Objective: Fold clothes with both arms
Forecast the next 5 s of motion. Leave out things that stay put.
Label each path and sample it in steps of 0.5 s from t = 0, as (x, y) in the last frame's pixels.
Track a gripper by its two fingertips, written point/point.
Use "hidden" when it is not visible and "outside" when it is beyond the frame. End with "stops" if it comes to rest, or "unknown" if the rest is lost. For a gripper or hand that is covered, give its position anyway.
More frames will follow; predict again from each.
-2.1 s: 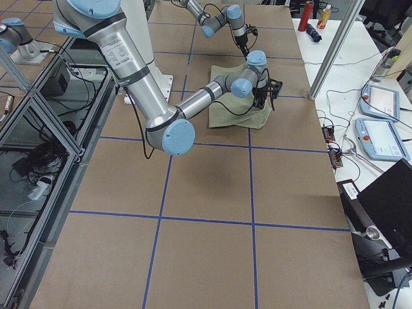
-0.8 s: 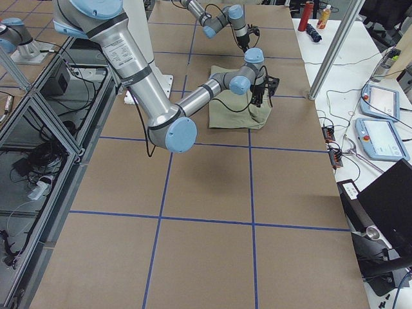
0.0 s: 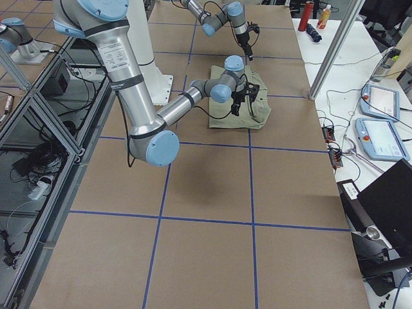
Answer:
olive green shirt: (239, 98) (239, 98) (239, 98) (239, 98) (239, 98) (227, 105) (214, 111) (207, 113) (201, 115) stops
robot's left gripper: (247, 56)/(251, 62) (246, 54)/(250, 59) (246, 53)/(250, 58) (246, 53)/(250, 58) (245, 53)/(249, 58) (245, 53)/(249, 58) (245, 53)/(249, 58) (245, 53)/(249, 58) (235, 61)/(238, 66) (211, 72)/(215, 76) (202, 77)/(207, 82)
robot's right gripper: (248, 101)/(242, 114) (224, 115)/(219, 128) (218, 121)/(214, 129) (216, 125)/(216, 125) (213, 124)/(213, 124) (195, 127)/(195, 127) (162, 125)/(162, 125) (146, 121)/(144, 123) (171, 102)/(165, 114) (194, 85)/(187, 99) (197, 83)/(190, 97)

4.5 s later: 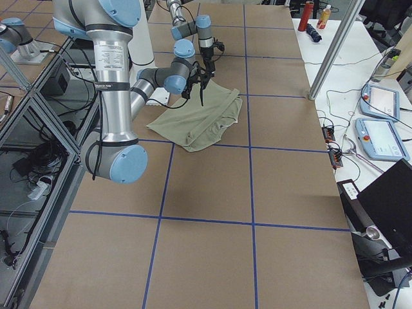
olive green shirt: (201, 115) (201, 115) (201, 115) (201, 115) (202, 114) (213, 103) (225, 98) (237, 95) (242, 94) stops
robot's left gripper: (210, 72)/(214, 77) (202, 77)/(207, 82) (202, 77)/(206, 82) (201, 80)/(203, 83) (207, 80)/(208, 80) (228, 71)/(228, 72) (250, 69)/(250, 69) (270, 72)/(270, 73) (278, 72)/(280, 75) (277, 60)/(281, 66) (263, 50)/(266, 55)
robot's right gripper: (195, 84)/(188, 98) (197, 82)/(191, 97) (199, 82)/(192, 96) (199, 82)/(192, 96) (200, 84)/(193, 98) (201, 84)/(194, 98) (202, 83)/(195, 97) (203, 85)/(196, 99) (204, 85)/(197, 99) (210, 85)/(204, 99) (214, 86)/(211, 98)

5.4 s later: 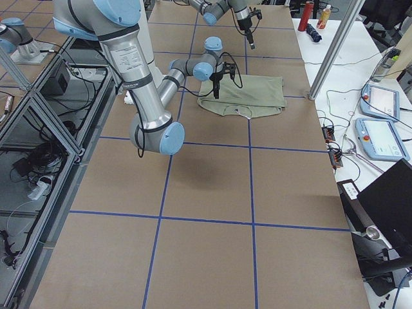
robot's left gripper: (252, 45)/(254, 50) (249, 46)/(251, 51) (247, 48)/(249, 53) (246, 48)/(247, 54) (246, 49)/(247, 54) stops
robot's right gripper: (217, 87)/(216, 99) (215, 85)/(217, 96) (211, 88)/(215, 98) (211, 90)/(216, 98) (211, 92)/(214, 97) (211, 93)/(214, 97) (211, 96)/(211, 96) (209, 100)/(209, 100) (207, 102)/(209, 104) (208, 93)/(214, 103) (214, 90)/(220, 98)

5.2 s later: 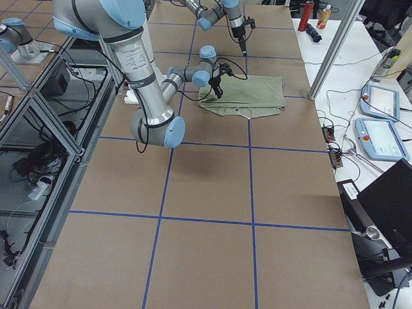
robot's right gripper: (217, 94)/(220, 99) (216, 95)/(218, 98) (213, 96)/(215, 98) (214, 98)/(214, 98) (213, 98)/(213, 98) (211, 104)/(211, 104) (212, 102)/(215, 105) (227, 91)/(232, 100) (244, 95)/(249, 104) (246, 101)/(251, 109) (244, 101)/(250, 109)

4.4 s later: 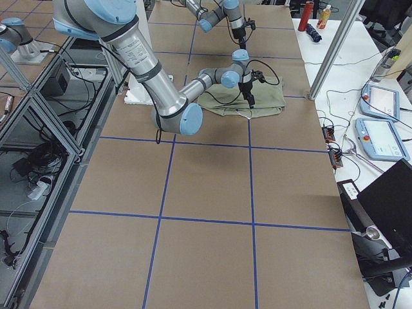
robot's right gripper: (246, 100)/(251, 109) (244, 101)/(250, 109) (243, 101)/(248, 109) (243, 105)/(248, 113) (245, 114)/(251, 124) (249, 109)/(254, 120) (254, 105)/(259, 115) (264, 106)/(270, 115) (267, 107)/(274, 116) (268, 108)/(274, 117) (271, 113)/(278, 122)

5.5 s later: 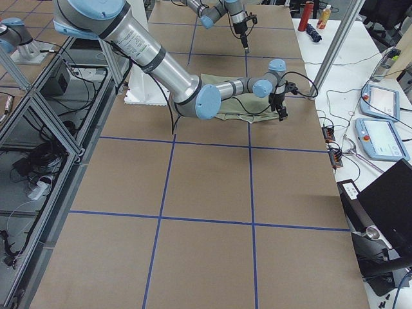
robot's left gripper: (247, 50)/(248, 54) (241, 52)/(243, 56) (221, 61)/(224, 64) (209, 68)/(212, 72) (206, 70)/(209, 75) (204, 73)/(207, 79) (204, 75)/(206, 80) (204, 77)/(205, 80) stops
robot's right gripper: (273, 113)/(281, 122) (266, 103)/(273, 112) (244, 96)/(249, 107) (230, 89)/(232, 100) (226, 88)/(227, 99) stops

